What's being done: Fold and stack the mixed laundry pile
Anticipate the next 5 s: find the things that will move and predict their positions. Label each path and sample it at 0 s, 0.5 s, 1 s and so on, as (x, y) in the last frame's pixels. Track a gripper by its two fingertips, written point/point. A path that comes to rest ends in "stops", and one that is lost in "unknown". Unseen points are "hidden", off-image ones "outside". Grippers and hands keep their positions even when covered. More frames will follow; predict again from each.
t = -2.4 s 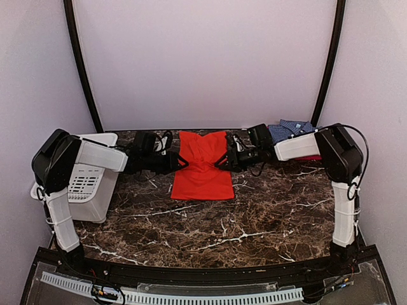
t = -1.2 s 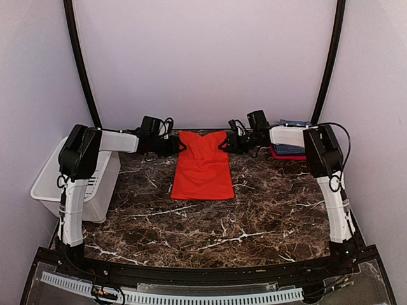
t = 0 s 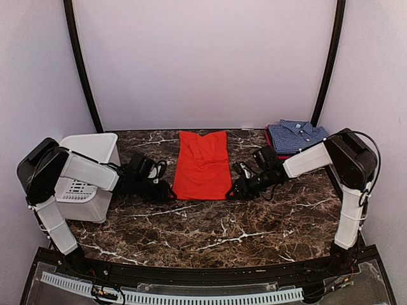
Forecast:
red t-shirt: (203, 168) (204, 177) (203, 184) (201, 181) (200, 182) (202, 197) (204, 212) (204, 217) (204, 217) (204, 216) (204, 212)
robot's left gripper: (171, 199)/(176, 198) (176, 201)/(176, 201) (170, 214)/(170, 214) (167, 164)/(167, 164) (175, 178)/(176, 178) (170, 211)/(172, 211) (169, 183)/(179, 187) (192, 203)/(195, 215) (200, 201)/(201, 213) (204, 205)/(204, 207) (207, 186)/(207, 186)
robot's right gripper: (227, 197)/(231, 198) (230, 199)/(230, 199) (233, 216)/(234, 216) (232, 166)/(232, 166) (226, 176)/(226, 176) (238, 209)/(239, 209) (235, 174)/(239, 175) (203, 180)/(205, 181) (197, 193)/(199, 193) (197, 193)/(199, 193) (198, 196)/(199, 196)

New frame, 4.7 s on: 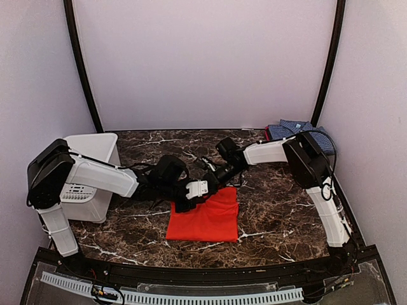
red t-shirt: (204, 215) (205, 209) (205, 207) (205, 207) (205, 207) (205, 207) (205, 204) (208, 199) (212, 193) (215, 189) (217, 193)
robot's left gripper: (204, 201)/(204, 201) (207, 182)/(207, 182) (205, 175)/(206, 181) (177, 157)/(184, 163) (172, 179)/(179, 181) (174, 185)/(182, 187) (180, 185)/(181, 185) (181, 166)/(181, 166) (184, 177)/(184, 177) (188, 166)/(188, 166) (191, 176)/(191, 176)
robot's right gripper: (197, 194)/(199, 194) (198, 196)/(198, 196) (214, 174)/(216, 174) (234, 174)/(239, 174) (231, 190)/(236, 190) (230, 192)/(232, 191) (233, 187)/(233, 187) (240, 173)/(240, 173) (239, 175)/(239, 175) (244, 163)/(244, 163) (247, 176)/(247, 176)

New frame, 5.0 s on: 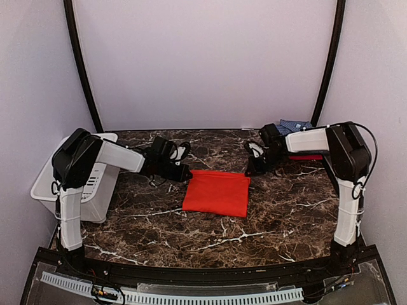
red t-shirt: (217, 193) (216, 187) (214, 187) (214, 187) (214, 187) (214, 188) (214, 188) (212, 186) (208, 182) (205, 180) (205, 180)
robot's left gripper: (190, 176)/(190, 176) (185, 168)/(185, 168) (179, 171)/(186, 171) (155, 123)/(174, 122) (199, 183)/(213, 180) (203, 198)/(215, 190) (194, 187)/(207, 181) (198, 169)/(210, 163) (186, 166)/(200, 161) (178, 139)/(198, 144) (200, 178)/(211, 193)
robot's right gripper: (247, 175)/(247, 175) (244, 163)/(244, 163) (237, 166)/(244, 165) (250, 115)/(267, 116) (232, 161)/(239, 173) (219, 182)/(225, 197) (228, 170)/(233, 184) (220, 159)/(225, 171) (230, 156)/(236, 167) (241, 139)/(250, 145) (248, 173)/(256, 180)

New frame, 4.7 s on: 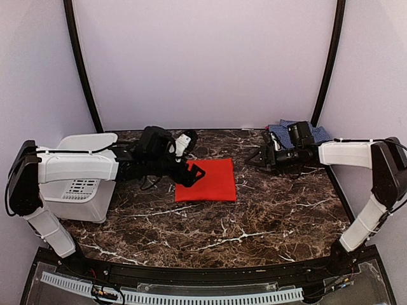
red t-shirt: (205, 180) (205, 180) (205, 180) (206, 181) (208, 181) (210, 183) (213, 187) (217, 192) (227, 192) (250, 184) (294, 164)
robot's left gripper: (187, 162)/(204, 174) (212, 191)/(217, 203) (229, 193)/(231, 200) (231, 199)/(231, 201) (235, 195)/(235, 195) (235, 200)/(235, 201) (239, 201)/(239, 202) (227, 184)/(237, 201) (204, 178)/(219, 191) (194, 178)/(211, 187) (178, 172)/(196, 178)
robot's right gripper: (245, 162)/(255, 169) (248, 179)/(256, 187) (246, 182)/(254, 191) (245, 183)/(252, 192) (235, 188)/(242, 199) (228, 185)/(232, 195) (226, 191)/(226, 193) (231, 194)/(232, 194) (242, 193)/(243, 193) (262, 188)/(263, 189) (299, 152)/(300, 152)

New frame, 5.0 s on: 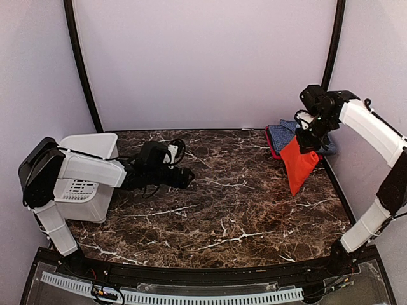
red t-shirt: (298, 162) (245, 187) (221, 193) (221, 193) (220, 195) (213, 205) (211, 208) (210, 208) (209, 208) stops
robot's left gripper: (177, 172)/(195, 177) (156, 169)/(174, 170) (141, 167)/(159, 163) (187, 174)/(202, 175) (187, 192)/(200, 192) (171, 179)/(185, 179) (168, 205)/(183, 207) (171, 212)/(177, 212) (168, 210)/(177, 211) (181, 177)/(191, 177) (187, 181)/(188, 181)
robot's right gripper: (301, 152)/(302, 152) (236, 200)/(236, 199) (193, 205)/(205, 197) (227, 169)/(235, 169) (232, 195)/(239, 195) (224, 196)/(231, 196) (238, 194)/(247, 193) (242, 195)/(250, 194) (242, 195)/(243, 195) (242, 191)/(242, 191) (240, 185)/(240, 185)

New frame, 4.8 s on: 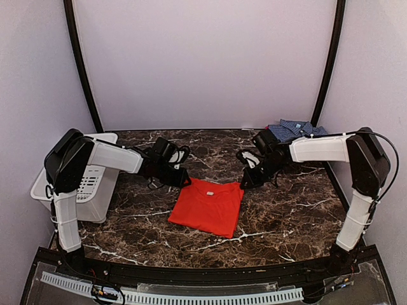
red t-shirt: (207, 207) (205, 203) (207, 200) (207, 200) (209, 197) (211, 196) stops
robot's left gripper: (187, 183)/(191, 183) (177, 182)/(184, 182) (165, 169)/(180, 169) (181, 184)/(197, 186) (188, 219)/(202, 219) (181, 211)/(195, 209) (201, 188)/(213, 195) (230, 215)/(234, 227) (239, 218)/(239, 223) (243, 210)/(243, 210) (245, 203)/(245, 203)
robot's right gripper: (241, 187)/(241, 187) (238, 188)/(238, 188) (236, 182)/(240, 181) (231, 168)/(240, 168) (212, 215)/(219, 217) (222, 209)/(227, 212) (245, 183)/(252, 186) (257, 190)/(264, 195) (258, 193)/(264, 198) (253, 195)/(259, 203) (241, 192)/(247, 204)

